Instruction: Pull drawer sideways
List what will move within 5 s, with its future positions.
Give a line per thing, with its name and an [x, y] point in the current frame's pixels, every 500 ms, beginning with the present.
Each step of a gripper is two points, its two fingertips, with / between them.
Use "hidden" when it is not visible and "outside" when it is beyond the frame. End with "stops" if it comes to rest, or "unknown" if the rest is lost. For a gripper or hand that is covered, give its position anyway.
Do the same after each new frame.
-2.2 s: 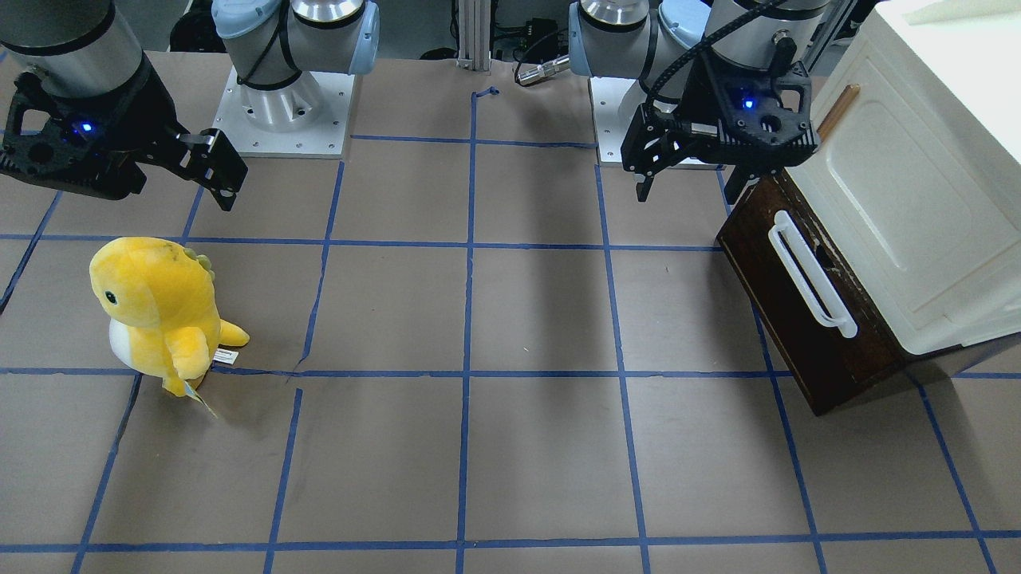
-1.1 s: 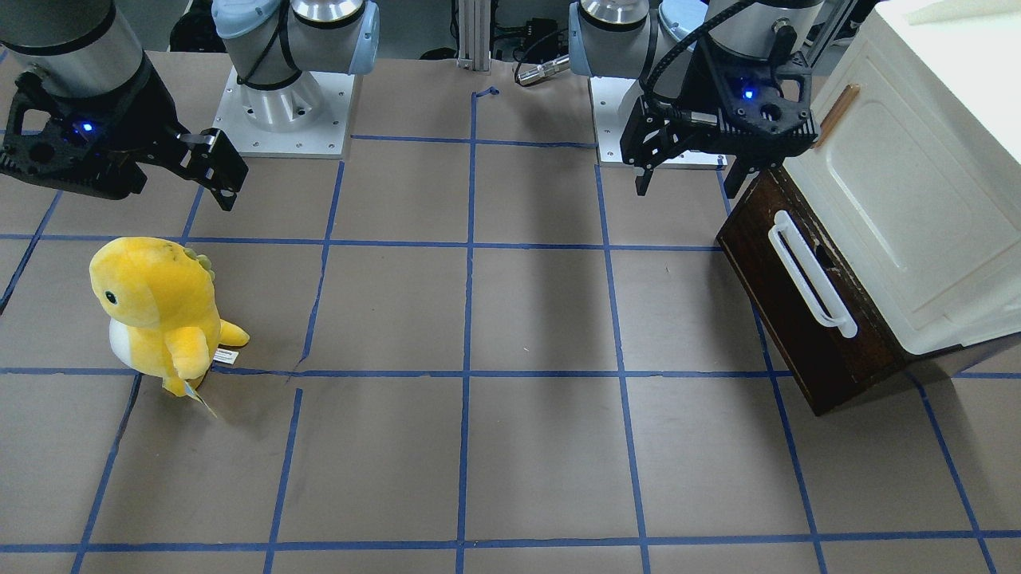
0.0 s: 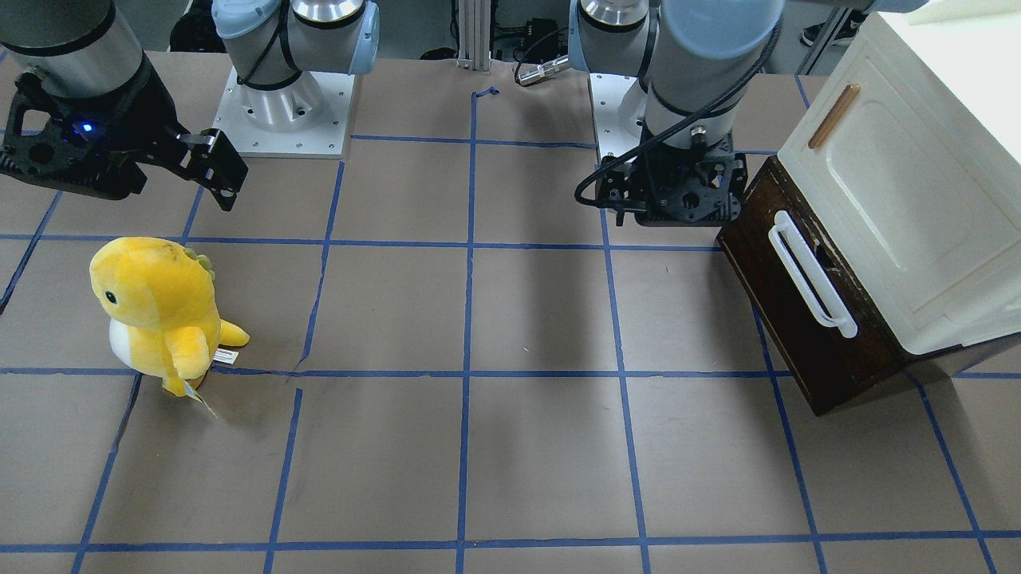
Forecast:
robot's left gripper: [698, 219]/[625, 221] [687, 225]/[623, 235] [701, 228]/[646, 245] [734, 237]/[690, 253] [758, 254]/[719, 268] [791, 259]/[752, 270] [811, 258]/[770, 267] [811, 261]/[785, 266] [806, 263]/[794, 265] stops

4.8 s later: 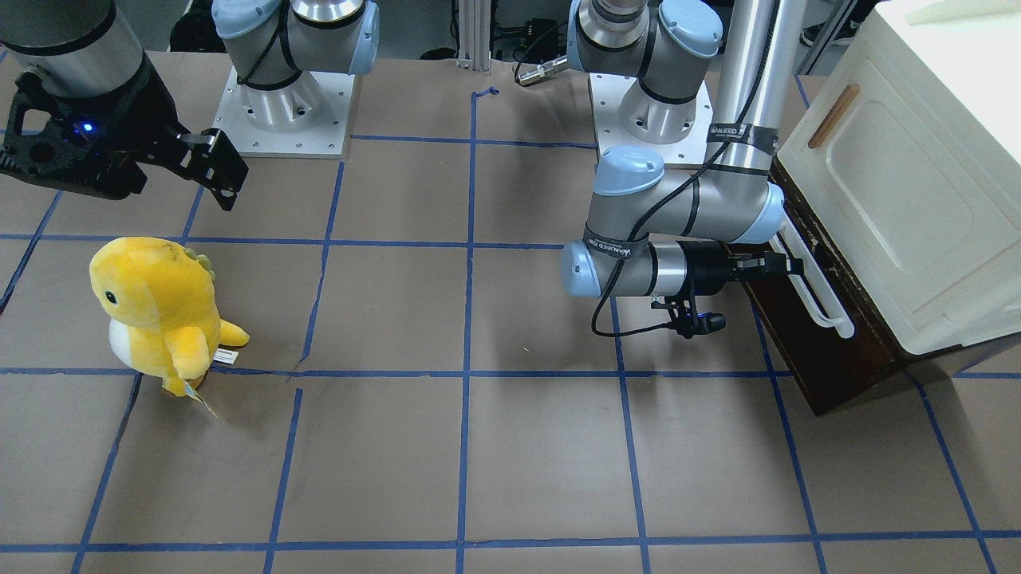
dark brown drawer with white handle: [858, 274] [850, 276] [841, 278] [833, 279] [828, 280] [823, 280] [818, 281] stops
robot's left gripper: [802, 264]/[790, 266] [793, 265]/[782, 267] [781, 267]/[770, 269] [773, 269]/[763, 271] [768, 269]/[758, 271] [759, 270]/[750, 272] [753, 271]/[743, 273] stops

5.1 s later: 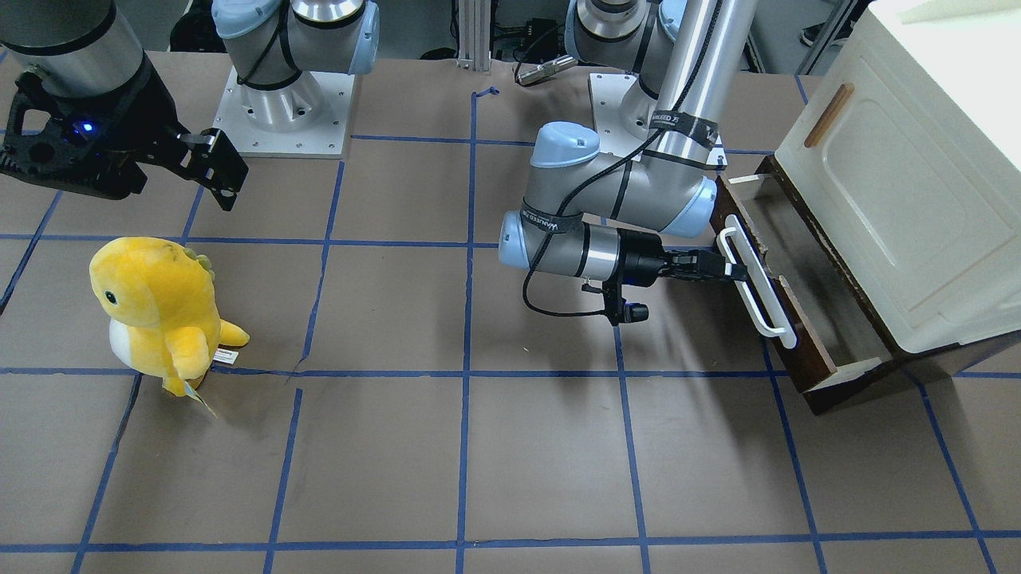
robot's left gripper: [747, 271]/[738, 273] [746, 271]/[738, 273] [741, 272]/[733, 273] [739, 273]/[731, 274] [734, 273]/[726, 274] [732, 273]/[721, 274] [726, 266]/[697, 271] [684, 247]/[638, 258] [625, 224]/[561, 235] [643, 169]/[571, 178] [691, 154]/[618, 158]

